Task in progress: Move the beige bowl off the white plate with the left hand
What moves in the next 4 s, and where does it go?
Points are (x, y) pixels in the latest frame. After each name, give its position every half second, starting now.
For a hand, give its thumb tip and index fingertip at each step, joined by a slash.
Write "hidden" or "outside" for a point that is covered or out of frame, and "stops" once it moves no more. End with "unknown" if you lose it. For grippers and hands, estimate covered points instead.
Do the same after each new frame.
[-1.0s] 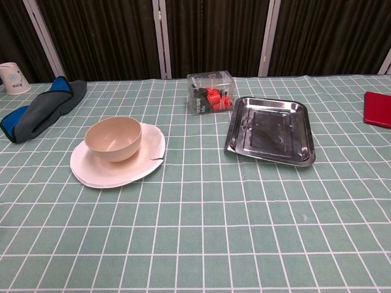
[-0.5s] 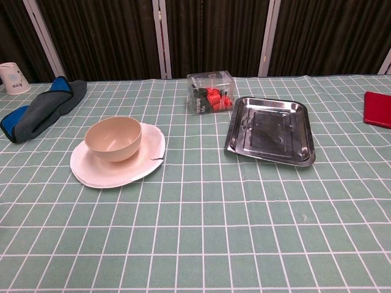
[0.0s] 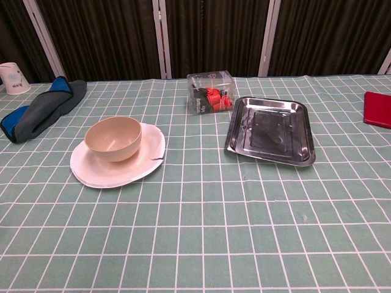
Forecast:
beige bowl: (114, 139) (114, 139) (114, 139) (114, 139) (114, 131) (148, 134) (176, 173) (168, 183) (168, 183)
left robot hand: outside (40, 141)/(51, 110) (79, 151)/(84, 132) (95, 155)/(96, 145) (97, 147)/(100, 139) (125, 152)/(129, 145) (148, 189)/(152, 184) (133, 207)/(155, 177) (82, 173)/(111, 97)

